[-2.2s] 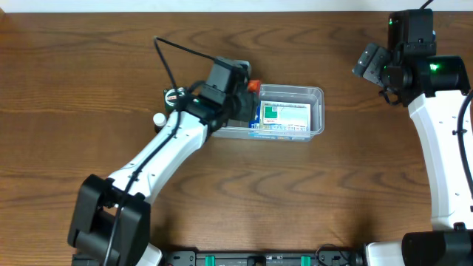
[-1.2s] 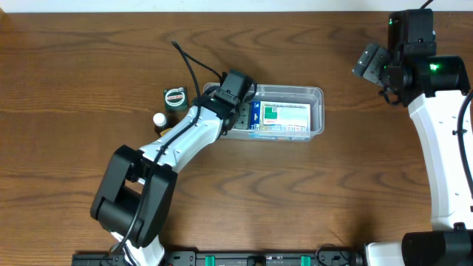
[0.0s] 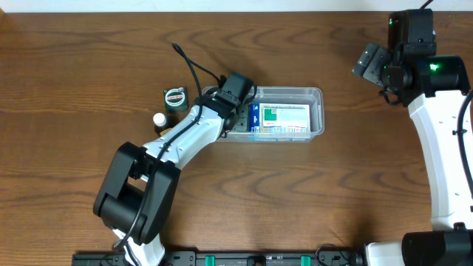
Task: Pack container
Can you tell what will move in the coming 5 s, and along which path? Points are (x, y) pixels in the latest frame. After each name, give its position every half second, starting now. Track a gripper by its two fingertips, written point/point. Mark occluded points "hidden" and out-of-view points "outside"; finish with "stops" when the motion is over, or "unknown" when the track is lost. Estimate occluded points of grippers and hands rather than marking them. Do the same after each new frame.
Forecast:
robot's left gripper: (225, 116)/(245, 119) (226, 109)/(246, 113) (228, 117)/(249, 120) (226, 125)/(246, 128) (229, 124)/(248, 126) (227, 124)/(250, 127) (226, 123)/(252, 126) (229, 104)/(256, 108) (171, 78)/(202, 78) (159, 94)/(186, 92) (164, 99)/(190, 99)

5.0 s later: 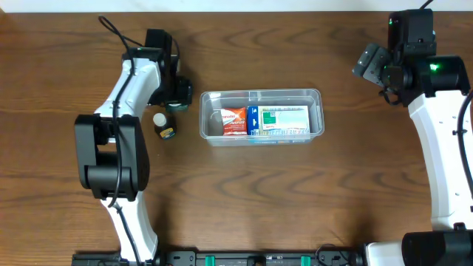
small green box with round logo: (175, 100) (175, 100) (175, 99) (173, 95) (185, 97) (221, 112) (243, 122) (239, 120) (236, 117) stops
robot's left gripper: (164, 99)/(190, 99) (167, 103)/(193, 103) (169, 103)/(190, 102) (167, 107)/(188, 106) (169, 97)/(193, 98) (213, 110)/(237, 116) (234, 128)/(258, 132) (236, 127)/(259, 128) (227, 121)/(250, 121) (225, 121)/(252, 122) (224, 114)/(254, 115)

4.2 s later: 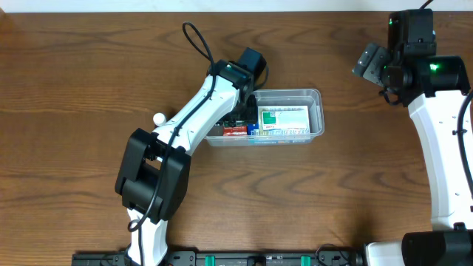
dark bottle with white cap: (164, 126) (164, 126) (164, 126) (164, 126) (164, 126) (164, 126) (166, 128) (167, 128) (168, 128) (171, 126) (175, 124)
robot's left gripper: (228, 120)/(250, 120) (225, 122)/(252, 122) (216, 98)/(250, 100) (145, 110)/(181, 107) (153, 125)/(185, 123) (151, 119)/(182, 123) (160, 121)/(173, 123) (162, 124)/(170, 124) (163, 125)/(169, 121) (169, 126)/(173, 120) (172, 123)/(177, 118)

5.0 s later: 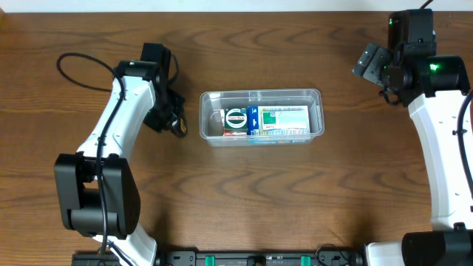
dark bottle with white cap: (175, 124) hidden hidden hidden hidden hidden (213, 120) (213, 118) (213, 114) (212, 110) (212, 110)
robot's left gripper: (172, 123)/(177, 118) (165, 107)/(171, 102) (188, 108)/(195, 102) (204, 113)/(210, 107) (207, 117)/(212, 111) (209, 119)/(215, 114) (210, 118)/(216, 113) (212, 112)/(220, 104) (210, 114)/(223, 102) (208, 104)/(224, 91) (139, 147)/(186, 144)

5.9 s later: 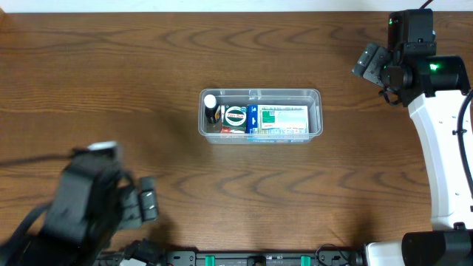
robot's left gripper: (103, 190)/(153, 186) (62, 254)/(110, 236) (52, 256)/(96, 235) (78, 175)/(114, 155) (98, 164)/(129, 146) (106, 164)/(136, 147) stops
robot's right gripper: (367, 61)/(405, 81) (367, 61)/(405, 81) (367, 61)/(405, 81) (367, 61)/(405, 81) (367, 61)/(405, 81) (367, 61)/(405, 81) (367, 61)/(405, 81) (367, 61)/(405, 81) (367, 61)/(405, 81) (374, 61)/(416, 82) (369, 108)/(414, 115)

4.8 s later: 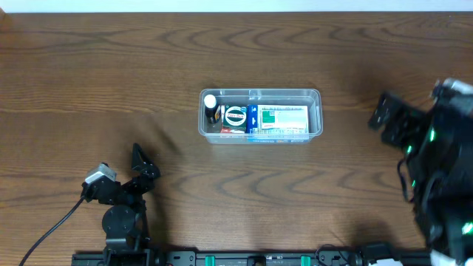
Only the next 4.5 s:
robot's right gripper: (384, 92)/(428, 109) (350, 130)/(394, 125) (339, 145)/(380, 140) (336, 149)/(376, 144) stops

